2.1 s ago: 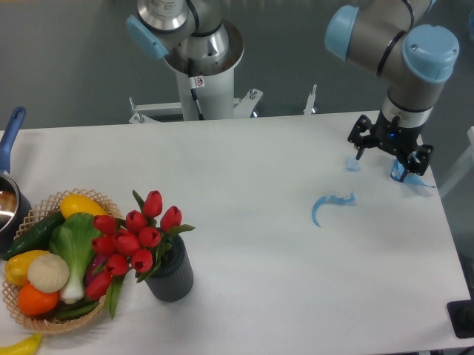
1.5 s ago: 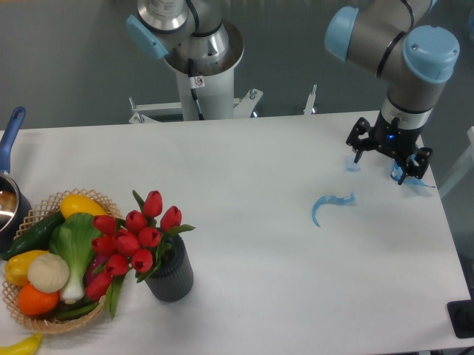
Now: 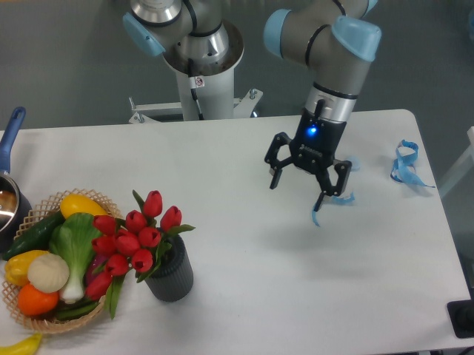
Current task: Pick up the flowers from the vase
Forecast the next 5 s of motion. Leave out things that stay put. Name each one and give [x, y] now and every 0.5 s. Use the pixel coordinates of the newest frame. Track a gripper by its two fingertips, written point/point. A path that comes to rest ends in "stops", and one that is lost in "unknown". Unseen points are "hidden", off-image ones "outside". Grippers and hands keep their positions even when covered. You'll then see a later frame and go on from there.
gripper: [315, 208]/[274, 188] [271, 220]/[232, 193] [247, 220]/[209, 188] [210, 225]/[177, 190] [184, 242]/[155, 205] [179, 254]/[151, 215] [168, 257]/[142, 217] [158, 268]/[133, 226] [158, 270]/[133, 228] [151, 266]/[132, 235] [142, 259]/[133, 244]

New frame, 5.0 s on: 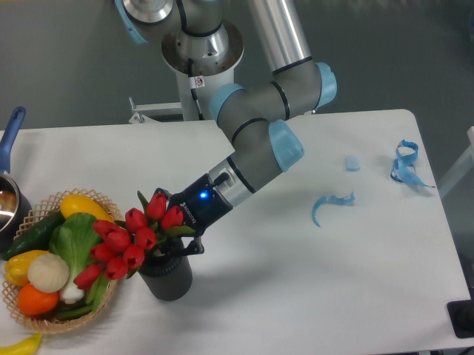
red tulip bouquet: [133, 243] [138, 233] [145, 221] [153, 212] [160, 198] [170, 185] [243, 189] [316, 194] [346, 235] [354, 249] [351, 252]
gripper: [142, 259]/[133, 244] [142, 253]/[133, 239] [148, 240]/[138, 224] [155, 237]/[143, 220] [155, 223]/[143, 204] [163, 210]/[150, 191] [190, 202]/[175, 182] [298, 210]/[281, 197] [354, 240]/[336, 234] [363, 244]/[345, 239] [360, 245]/[341, 241]

